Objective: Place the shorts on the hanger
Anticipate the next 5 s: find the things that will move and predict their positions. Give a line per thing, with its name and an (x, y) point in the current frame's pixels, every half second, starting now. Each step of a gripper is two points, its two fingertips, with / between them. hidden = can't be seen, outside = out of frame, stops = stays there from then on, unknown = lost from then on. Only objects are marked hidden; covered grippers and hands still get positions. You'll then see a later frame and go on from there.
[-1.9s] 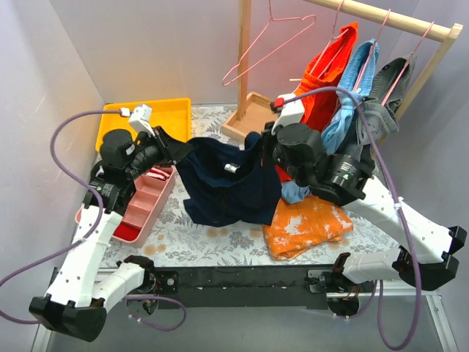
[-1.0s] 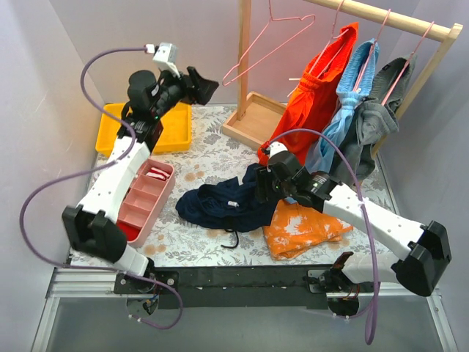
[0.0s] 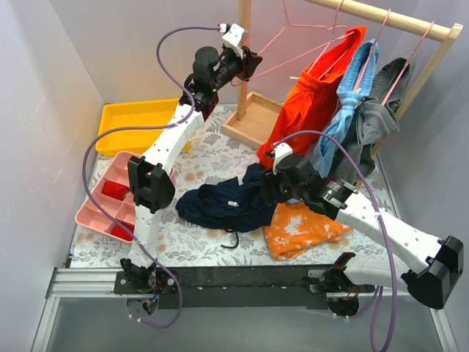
navy blue shorts: (228, 201) (228, 201) (228, 201) (228, 201) (228, 201) (228, 201) (228, 201) (227, 198) (224, 187) (221, 176) (218, 165)
pink wire hanger: (288, 42) (277, 33) (274, 31) (271, 29) (258, 46) (235, 83) (217, 153) (205, 194) (199, 176) (194, 159) (189, 144)
robot's left gripper: (257, 55)/(261, 58) (258, 53)/(260, 54) (256, 47)/(257, 48) (253, 45)/(254, 46) (235, 62)/(237, 63) (203, 127)/(205, 128) (184, 197)/(185, 198) (183, 213)/(185, 214) (185, 198)/(187, 199) (183, 184)/(184, 185) (168, 172)/(169, 173)
robot's right gripper: (261, 193)/(275, 186) (261, 194)/(275, 188) (261, 194)/(275, 187) (262, 193)/(276, 187) (263, 192)/(277, 186) (264, 193)/(279, 188) (265, 201)/(274, 198) (267, 190)/(267, 190) (251, 176)/(251, 176) (219, 154)/(219, 154) (211, 158)/(226, 147)

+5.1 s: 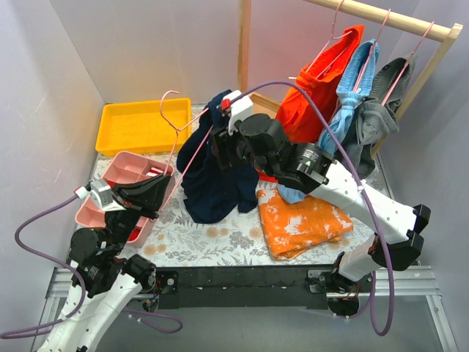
navy blue shorts: (218, 163) (221, 166) (222, 171) (222, 171) (223, 172) (223, 172) (221, 172) (215, 167) (215, 166) (217, 161) (216, 159)
pink wire hanger: (189, 143) (196, 151) (201, 156) (202, 157) (204, 158) (206, 156) (206, 153) (222, 163) (232, 162) (229, 153) (225, 150)
robot's left gripper: (167, 172)/(169, 173) (177, 174)/(178, 174) (184, 174)/(185, 174) (185, 173)/(186, 174) (189, 172)/(190, 173) (193, 169)/(194, 169) (192, 167)/(194, 168) (178, 156)/(196, 162) (178, 179)/(185, 176) (186, 181)/(194, 177) (192, 181)/(201, 178)
robot's right gripper: (213, 148)/(229, 138) (229, 148)/(245, 143) (223, 107)/(240, 106) (222, 114)/(239, 114) (224, 119)/(234, 120) (215, 126)/(223, 127) (206, 132)/(215, 134) (209, 147)/(209, 147) (218, 137)/(218, 137) (217, 130)/(217, 130) (215, 128)/(215, 128)

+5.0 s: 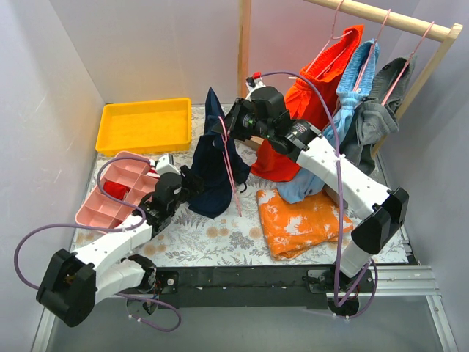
navy blue shorts: (216, 160) (215, 153) (213, 148) (213, 147) (215, 152) (212, 149) (211, 154) (212, 169) stops
pink wire hanger: (226, 150) (220, 145) (211, 138) (208, 134) (211, 140) (216, 125) (215, 127) (213, 143) stops
robot's left gripper: (190, 183)/(201, 179) (198, 181)/(199, 180) (198, 197)/(199, 196) (197, 205)/(198, 205) (201, 182)/(202, 182) (199, 153)/(200, 152) (187, 144)/(189, 144) (194, 169)/(196, 169) (191, 173)/(205, 172) (180, 181)/(196, 183) (186, 187)/(208, 193)
robot's right gripper: (216, 128)/(216, 128) (212, 122)/(212, 122) (208, 113)/(208, 113) (208, 109)/(208, 109) (209, 124)/(209, 124) (215, 113)/(215, 113) (216, 111)/(216, 111) (214, 130)/(214, 130) stops

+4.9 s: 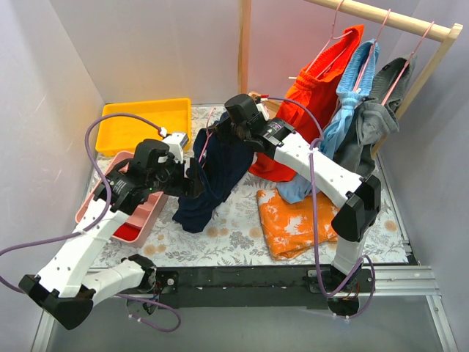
navy blue shorts: (213, 170) (213, 170) (213, 170) (213, 171) (214, 170) (214, 169) (211, 172) (204, 169) (202, 170) (203, 163) (205, 160)
pink wire hanger: (212, 144) (211, 144) (211, 144) (212, 144) (211, 144) (209, 143) (203, 142) (197, 136) (196, 133) (198, 125) (208, 112)
robot's left gripper: (183, 184)/(204, 188) (183, 185)/(201, 190) (181, 169)/(194, 170) (185, 178)/(204, 182) (179, 186)/(198, 190) (190, 182)/(193, 183) (184, 179)/(187, 180) (177, 173)/(180, 174) (176, 172)/(179, 173) (176, 167)/(180, 168) (188, 148)/(192, 149)
robot's right gripper: (212, 130)/(212, 130) (210, 129)/(210, 129) (210, 133)/(210, 133) (210, 131)/(210, 131) (211, 130)/(211, 130) (213, 127)/(213, 127) (217, 114)/(232, 119) (220, 128)/(233, 123) (219, 132)/(219, 132) (234, 98)/(234, 98) (243, 123)/(262, 115)

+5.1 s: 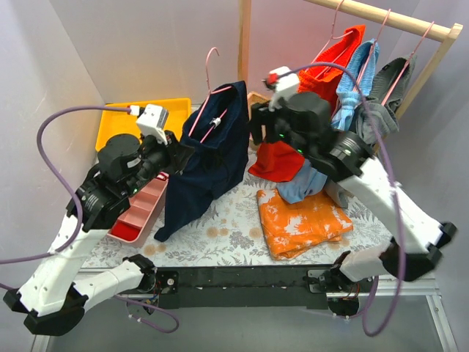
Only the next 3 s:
navy blue shorts: (205, 159) (225, 121) (242, 106) (258, 83) (265, 90) stops
pink wire hanger: (211, 109) (228, 61) (252, 47) (269, 25) (281, 40) stops
robot's left gripper: (189, 146)/(193, 147) (209, 104)/(212, 105) (228, 80)/(231, 81) (245, 58)/(249, 59) (256, 70)/(258, 71) (234, 63)/(259, 70) (218, 167)/(241, 169)
robot's right gripper: (247, 123)/(266, 115) (297, 135)/(317, 128) (290, 167)/(308, 159) (283, 181)/(299, 172) (281, 182)/(297, 173) (278, 181)/(295, 172) (264, 192)/(285, 182)

